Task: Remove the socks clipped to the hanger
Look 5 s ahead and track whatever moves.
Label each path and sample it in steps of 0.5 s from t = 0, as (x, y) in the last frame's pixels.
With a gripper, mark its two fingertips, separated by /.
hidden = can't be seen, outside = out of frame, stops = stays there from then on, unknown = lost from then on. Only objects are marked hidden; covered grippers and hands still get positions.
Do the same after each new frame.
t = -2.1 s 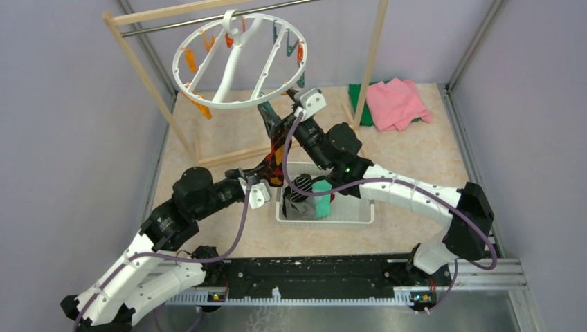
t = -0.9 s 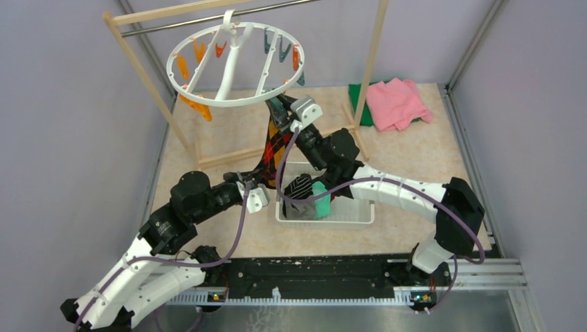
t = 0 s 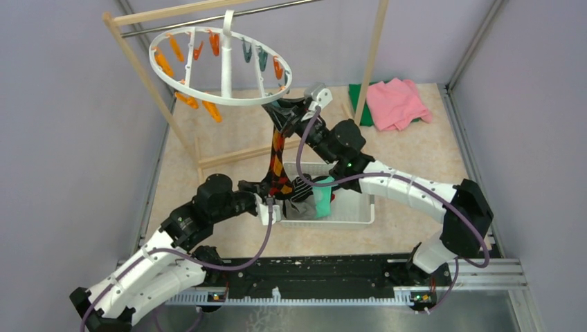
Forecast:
black, red and orange argyle sock: (278, 168) (275, 163) (271, 163) (274, 168) (276, 158) (272, 155) (260, 163) (246, 165) stops
white round clip hanger: (221, 66) (225, 65) (248, 59) (243, 63) (240, 63) (232, 64) (244, 62) stops
robot's left gripper: (272, 185)/(272, 185) (271, 176)/(271, 176) (270, 175)/(270, 175) (272, 179)/(272, 179) (273, 171)/(273, 171) (257, 141)/(276, 172) (252, 118)/(277, 138) (222, 103)/(249, 115) (212, 114)/(242, 125) (226, 123)/(257, 132) (237, 117)/(258, 123)
robot's right gripper: (265, 101)/(269, 98) (266, 103)/(278, 92) (270, 111)/(284, 100) (274, 141)/(287, 121) (267, 154)/(268, 153) (263, 149)/(264, 148) (249, 158)/(249, 158) (230, 153)/(231, 152) stops

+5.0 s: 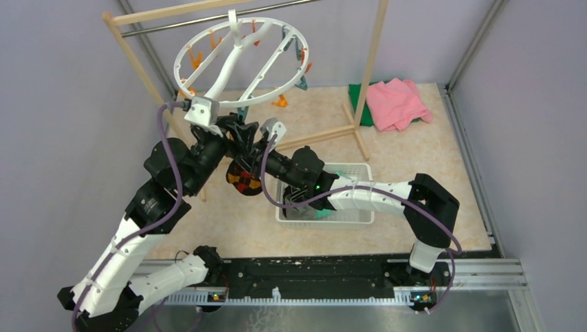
black, red and orange argyle sock: (244, 163) (242, 165) (244, 167) (245, 168) (251, 170) (269, 178) (265, 175) stops
robot's left gripper: (237, 116)/(258, 122) (235, 106)/(251, 109) (244, 108)/(252, 110) (251, 111)/(251, 111) (249, 114)/(249, 114) (252, 117)/(252, 117) (246, 113)/(263, 121) (250, 121)/(271, 129) (248, 113)/(265, 115) (255, 111)/(267, 114) (258, 111)/(264, 112)
robot's right gripper: (229, 152)/(229, 151) (228, 154)/(229, 153) (230, 156)/(230, 155) (231, 158)/(232, 157) (236, 160)/(237, 159) (264, 171)/(265, 170) (252, 164)/(253, 163) (251, 166)/(252, 165) stops

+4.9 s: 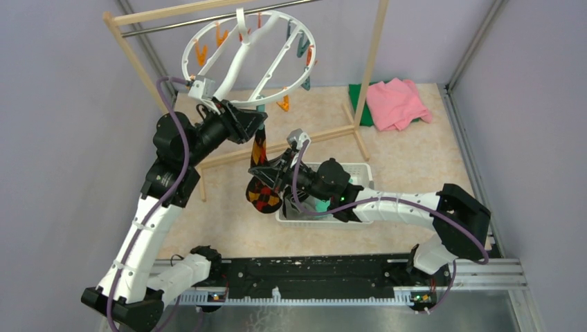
black, red and orange argyle sock: (262, 177) (264, 178) (309, 184) (336, 195) (342, 202) (344, 201) stops
white round clip hanger: (249, 58) (246, 58) (248, 56) (251, 60) (254, 61) (252, 61) (256, 61) (254, 60) (254, 60) (252, 62) (241, 73)
wooden clothes rack: (249, 90) (249, 90) (249, 90) (249, 90) (249, 90) (249, 90) (249, 90) (249, 90) (249, 90) (248, 91) (240, 98)
robot's left gripper: (258, 111)/(265, 112) (259, 108)/(259, 108) (241, 118)/(266, 128) (243, 151)/(262, 172) (243, 151)/(261, 173) (243, 144)/(261, 165) (242, 143)/(260, 165) (244, 158)/(263, 175) (235, 143)/(257, 151) (228, 153)/(250, 158) (219, 162)/(242, 166)
robot's right gripper: (249, 168)/(250, 167) (250, 171)/(251, 171) (309, 162)/(310, 161) (327, 192)/(328, 191) (331, 203)/(348, 197) (335, 171)/(339, 170) (342, 189)/(343, 189) (365, 142)/(393, 146) (412, 164)/(440, 176) (411, 155)/(438, 166) (401, 161)/(428, 168)

